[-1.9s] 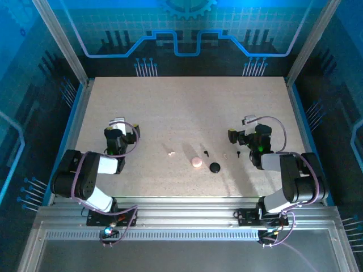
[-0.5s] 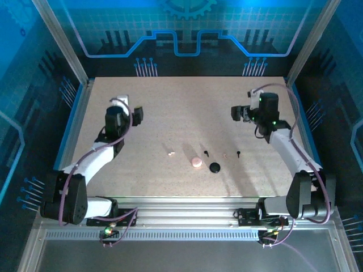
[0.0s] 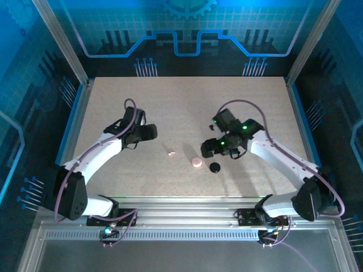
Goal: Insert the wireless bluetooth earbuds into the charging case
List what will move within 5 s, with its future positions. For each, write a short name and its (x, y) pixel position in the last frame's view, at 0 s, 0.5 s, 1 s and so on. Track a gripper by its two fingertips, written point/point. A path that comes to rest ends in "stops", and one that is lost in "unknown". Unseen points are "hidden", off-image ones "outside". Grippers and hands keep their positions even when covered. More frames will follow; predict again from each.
pink charging case: (197, 162) (197, 162) (197, 162) (191, 152) (186, 142) (180, 134) (173, 135) (168, 135) (168, 134) (173, 136) (175, 137)
robot's left gripper: (138, 133)/(153, 131) (136, 141)/(150, 136) (136, 142)/(150, 137) (137, 143)/(150, 138) (154, 132)/(163, 137) (167, 136)/(172, 147) (166, 133)/(171, 143) (166, 132)/(170, 139) (167, 133)/(169, 136) (170, 136)/(171, 138) (173, 138)/(173, 141)
robot's right gripper: (206, 153)/(222, 151) (192, 162)/(206, 160) (191, 164)/(204, 161) (193, 162)/(202, 160) (184, 141)/(192, 143) (176, 130)/(182, 134) (168, 132)/(174, 136) (164, 133)/(170, 136) (163, 131)/(171, 135) (180, 133)/(188, 125) (187, 148)/(187, 134)

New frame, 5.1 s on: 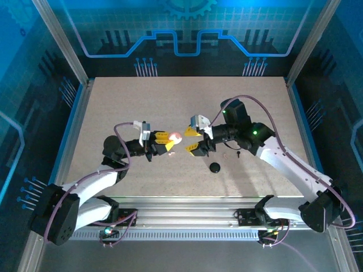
pink charging case: (175, 138) (174, 137) (173, 135) (175, 136) (177, 138) (179, 139) (179, 145) (176, 148) (173, 147) stops
robot's left gripper: (173, 138)/(173, 141) (173, 137)/(173, 140) (172, 135)/(172, 138) (173, 137)/(174, 140) (173, 137)/(174, 140) (173, 135)/(174, 145) (173, 140)/(174, 152) (174, 145)/(175, 155) (175, 146)/(176, 155) (175, 147)/(176, 153) (175, 148)/(175, 152)
robot's right gripper: (186, 149)/(185, 136) (183, 146)/(182, 135) (182, 143)/(180, 133) (185, 141)/(185, 131) (180, 142)/(179, 133) (181, 139)/(181, 136) (186, 145)/(186, 142) (180, 149)/(179, 146) (178, 149)/(178, 146) (177, 149)/(176, 146) (177, 152)/(175, 142)

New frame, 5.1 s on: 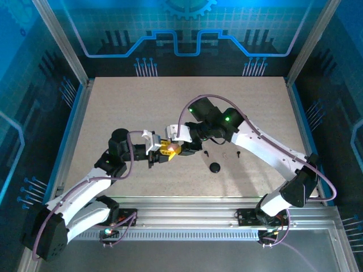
pink charging case: (173, 146) (174, 145) (171, 143) (157, 139) (135, 137) (128, 137) (128, 137) (128, 137) (130, 137) (141, 137) (152, 137)
robot's left gripper: (175, 148)/(175, 152) (175, 146)/(175, 150) (174, 145)/(175, 149) (158, 138)/(161, 140) (132, 138)/(135, 139) (129, 138)/(132, 139) (129, 138)/(132, 139) (129, 139)/(133, 139) (129, 139)/(133, 140) (133, 140)/(136, 140) (153, 138)/(155, 140)
robot's right gripper: (177, 152)/(175, 141) (179, 144)/(179, 133) (181, 136)/(182, 125) (182, 143)/(183, 134) (176, 150)/(173, 142) (171, 151)/(168, 146) (170, 154)/(167, 150) (171, 156)/(169, 153) (171, 155)/(169, 152) (170, 153)/(169, 151) (181, 138)/(182, 135)

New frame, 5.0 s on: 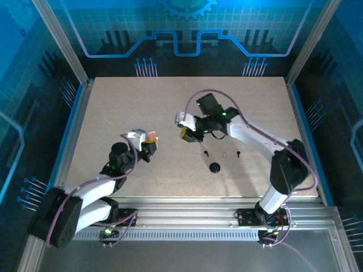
pink charging case: (152, 137) (172, 126) (175, 125) (173, 124) (172, 123) (170, 124) (163, 129) (158, 133) (157, 134) stops
pink earbud: hidden hidden (181, 122) (177, 121) (176, 120) (175, 119) hidden hidden hidden hidden (196, 164)
robot's left gripper: (153, 138)/(156, 140) (173, 128)/(176, 131) (176, 127)/(178, 130) (176, 126)/(178, 128) (175, 125)/(177, 128) (174, 126)/(176, 128) (164, 130)/(167, 132) (158, 135)/(161, 138) stops
robot's right gripper: (182, 138)/(182, 135) (191, 127)/(193, 124) (183, 122)/(185, 119) (176, 123)/(178, 120) (174, 122)/(177, 119) (177, 121)/(179, 119) (195, 142)/(198, 142) (195, 159)/(198, 159) (193, 163)/(198, 162) (195, 159)/(202, 160) (195, 161)/(202, 163)

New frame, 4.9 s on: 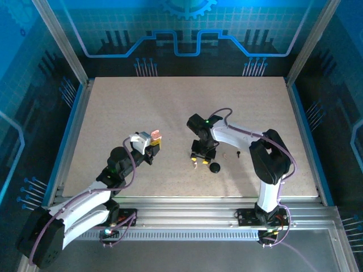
pink charging case: (155, 135) (155, 135) (155, 135) (159, 138) (173, 143) (185, 145) (188, 144) (188, 142) (188, 140) stops
pink earbud: (196, 164) (196, 164) (197, 165) (199, 165) hidden hidden hidden hidden hidden (190, 137) (189, 137)
robot's left gripper: (156, 137)/(159, 139) (157, 137)/(159, 139) (157, 137)/(160, 139) (160, 141)/(163, 143) (175, 147)/(177, 149) (185, 147)/(187, 150) (189, 146)/(190, 149) (189, 143)/(191, 146) (190, 141)/(192, 144) stops
robot's right gripper: (196, 160)/(203, 162) (193, 162)/(199, 164) (195, 164)/(199, 165) (196, 163)/(200, 164) (198, 151)/(202, 151) (199, 144)/(202, 144) (192, 139)/(195, 138) (190, 140)/(193, 139) (192, 139)/(195, 139) (192, 134)/(196, 134) (191, 133)/(194, 133)

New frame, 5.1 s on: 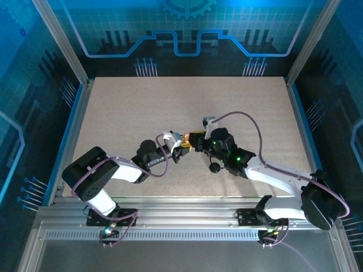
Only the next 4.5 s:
pink charging case: (188, 138) (187, 136) (187, 135) (188, 135) (189, 136) (190, 143) (190, 145) stops
pink earbud: (188, 137) hidden hidden hidden (191, 135) (192, 142) (192, 144) stops
robot's left gripper: (190, 139)/(192, 142) (190, 137)/(192, 140) (190, 137)/(192, 140) (190, 137)/(192, 139) (191, 137)/(193, 141) (191, 144)/(193, 148) (191, 146)/(192, 150) stops
robot's right gripper: (190, 133)/(193, 133) (189, 132)/(192, 132) (188, 133)/(192, 132) (188, 132)/(195, 131) (198, 133)/(204, 132) (206, 153)/(212, 142) (202, 158)/(205, 147) (197, 153)/(198, 144) (194, 153)/(194, 148) (194, 151)/(195, 149)

